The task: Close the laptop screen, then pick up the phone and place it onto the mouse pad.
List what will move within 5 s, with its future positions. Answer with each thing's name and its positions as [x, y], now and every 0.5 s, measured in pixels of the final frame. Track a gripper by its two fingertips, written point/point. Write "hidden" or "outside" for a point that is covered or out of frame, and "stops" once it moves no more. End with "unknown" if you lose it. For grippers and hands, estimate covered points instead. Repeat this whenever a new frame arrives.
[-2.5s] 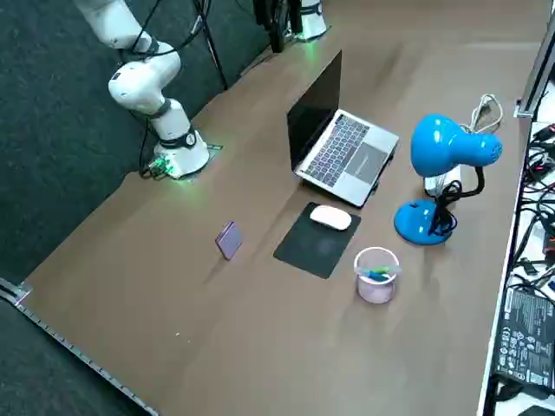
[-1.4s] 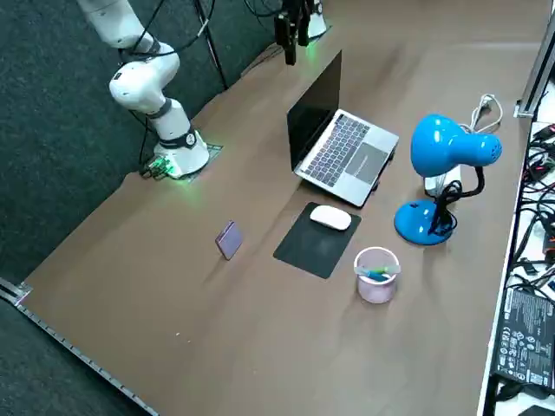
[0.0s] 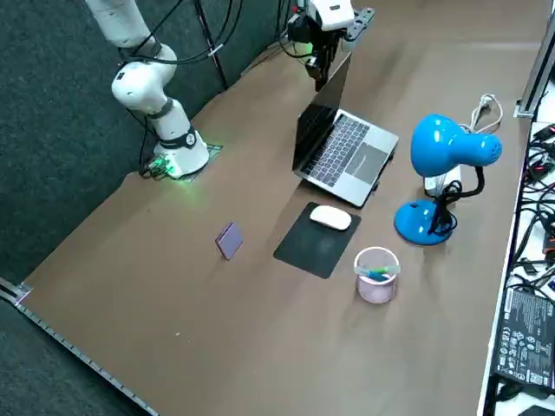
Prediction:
silver laptop: [339, 143] [343, 147] [347, 151] [347, 156] stops
black robot gripper: [320, 90]/[323, 84] [333, 110]/[336, 105] [344, 131]/[347, 125] [348, 149]/[351, 143] [325, 149]/[327, 143] [296, 160]/[299, 154] [268, 186]/[271, 180] [253, 206]/[256, 198] [244, 222]/[248, 212] [238, 234]/[241, 223] [235, 240]/[238, 229]

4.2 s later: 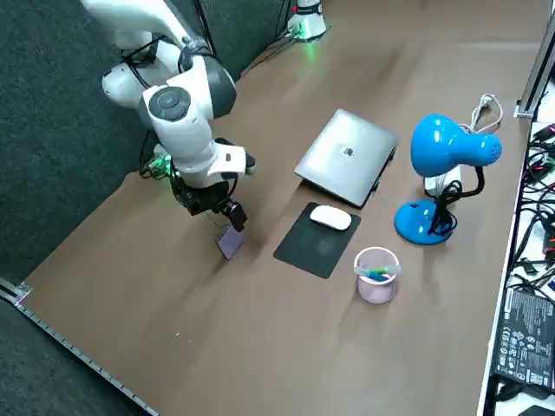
purple folding phone: [229, 240] [229, 240] [230, 240] [230, 241] [253, 231] [281, 223] [300, 230] [319, 237] [327, 240] [330, 241] [333, 242]
black robot gripper: [239, 230]/[244, 219] [236, 238]/[239, 227] [235, 242]/[237, 230] [233, 245]/[236, 232] [255, 236]/[255, 222] [283, 228]/[282, 213] [302, 234]/[302, 220] [321, 241]/[321, 227] [329, 244]/[330, 230] [332, 245]/[332, 231] [335, 246]/[335, 232]

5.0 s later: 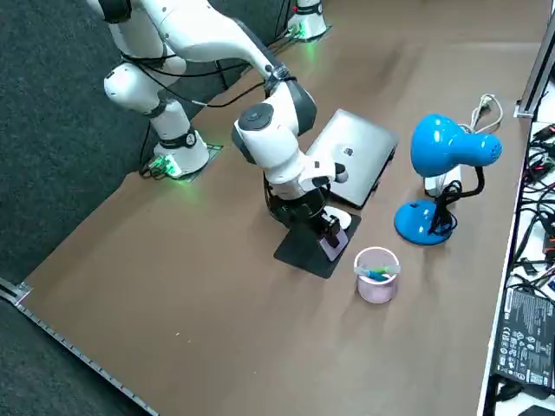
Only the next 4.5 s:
purple folding phone: [333, 242] [326, 242] [319, 243] stops
black robot gripper: [335, 246]/[335, 232] [331, 245]/[333, 231] [327, 244]/[330, 230] [329, 218]/[332, 205] [331, 193]/[334, 180] [330, 165]/[333, 150] [322, 131]/[329, 112] [314, 97]/[325, 74] [302, 72]/[316, 48] [284, 67]/[300, 47]

